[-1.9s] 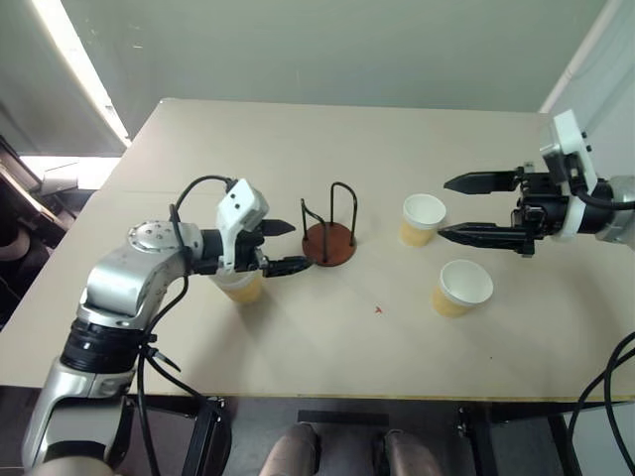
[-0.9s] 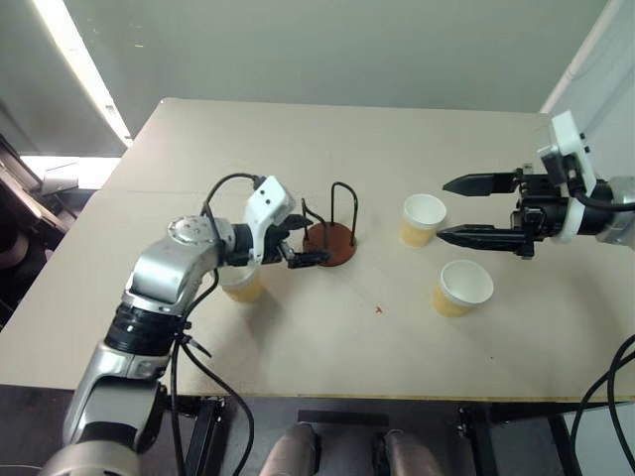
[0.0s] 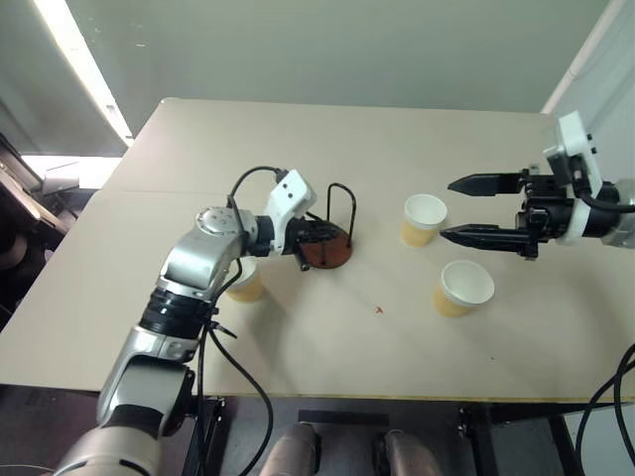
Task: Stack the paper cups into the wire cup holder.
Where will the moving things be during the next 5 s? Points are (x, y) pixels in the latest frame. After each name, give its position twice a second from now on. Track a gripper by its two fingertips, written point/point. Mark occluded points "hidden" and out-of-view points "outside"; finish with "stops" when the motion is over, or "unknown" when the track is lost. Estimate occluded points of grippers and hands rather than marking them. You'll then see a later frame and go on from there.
wire cup holder with wooden base: (327, 231) (351, 267) (364, 292) (364, 298) stops
yellow and white paper cup: (422, 219) (422, 219) (422, 219) (422, 219) (422, 219) (422, 219) (415, 221) (408, 223) (401, 218) (391, 224) (381, 229)
left gripper: (338, 231)/(340, 234) (359, 267)/(361, 271) (370, 296)/(371, 300) (357, 294)/(356, 332) (325, 261)/(328, 306) (295, 220)/(304, 263) (284, 220)/(294, 262) (272, 219)/(285, 262) (270, 220)/(282, 263) (276, 223)/(286, 266) (283, 226)/(290, 268)
right gripper: (447, 187)/(440, 233) (457, 205)/(453, 254) (469, 216)/(464, 266) (468, 217)/(462, 267) (452, 203)/(444, 249) (429, 180)/(419, 224) (417, 197)/(410, 225) (405, 214)/(401, 227) (400, 214)/(396, 223) (393, 222)/(389, 231) (385, 230)/(381, 240)

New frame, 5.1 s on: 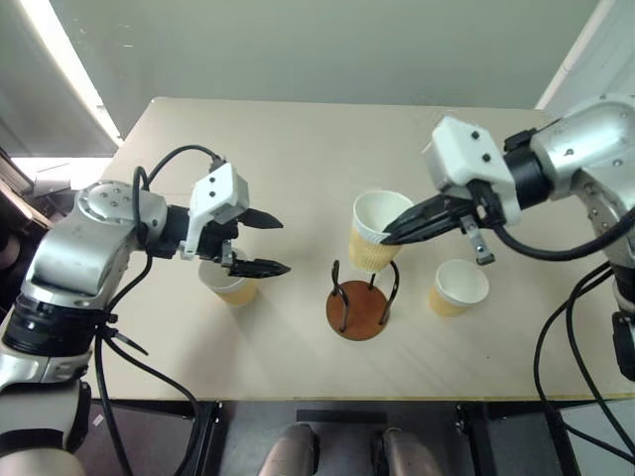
yellow and white paper cup: (379, 230) (375, 251) (370, 270) (365, 290) stops
yellow and white paper cup: (235, 278) (235, 278) (235, 278) (235, 278) (240, 274) (246, 270) (281, 240) (326, 195) (374, 197) (374, 238) (375, 248)
left gripper: (284, 226)/(291, 269) (272, 237)/(276, 282) (257, 251)/(258, 300) (242, 266)/(240, 317) (242, 272)/(241, 304) (250, 277)/(251, 285) (283, 247)/(286, 254) (327, 197)/(330, 206) (371, 195)/(374, 207) (371, 234)/(372, 246) (372, 245)/(373, 256)
right gripper: (384, 231)/(380, 242) (381, 225)/(380, 246) (379, 208)/(382, 242) (377, 191)/(384, 238) (385, 194)/(394, 241) (396, 193)/(405, 241) (417, 190)/(423, 241) (442, 194)/(446, 243) (464, 187)/(464, 241) (465, 180)/(461, 233) (466, 178)/(461, 230)

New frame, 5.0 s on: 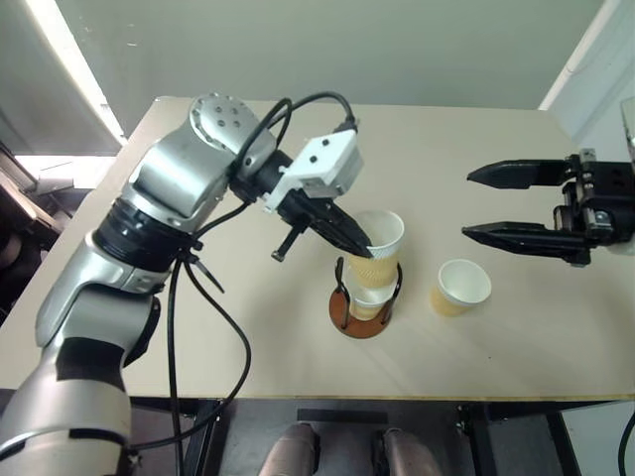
yellow and white paper cup: (375, 248) (368, 284) stops
yellow and white paper cup: (461, 288) (461, 288) (461, 288) (465, 287) (475, 286) (479, 286) (478, 283) (458, 256) (419, 193) (388, 222) (388, 251)
left gripper: (372, 245)/(373, 256) (379, 256)/(362, 289) (356, 190)/(347, 232) (326, 184)/(324, 224) (317, 185)/(317, 224) (317, 190)/(316, 229) (316, 195)/(314, 234) (305, 202)/(302, 240) (289, 209)/(284, 248) (287, 204)/(283, 243) (293, 201)/(289, 240)
right gripper: (466, 178)/(461, 230) (467, 178)/(460, 229) (476, 251)/(469, 294) (448, 275)/(450, 317) (452, 278)/(456, 318) (461, 278)/(465, 317) (468, 282)/(465, 309) (459, 265)/(454, 274) (430, 201)/(422, 216) (401, 228)/(395, 244) (399, 258)/(396, 272)

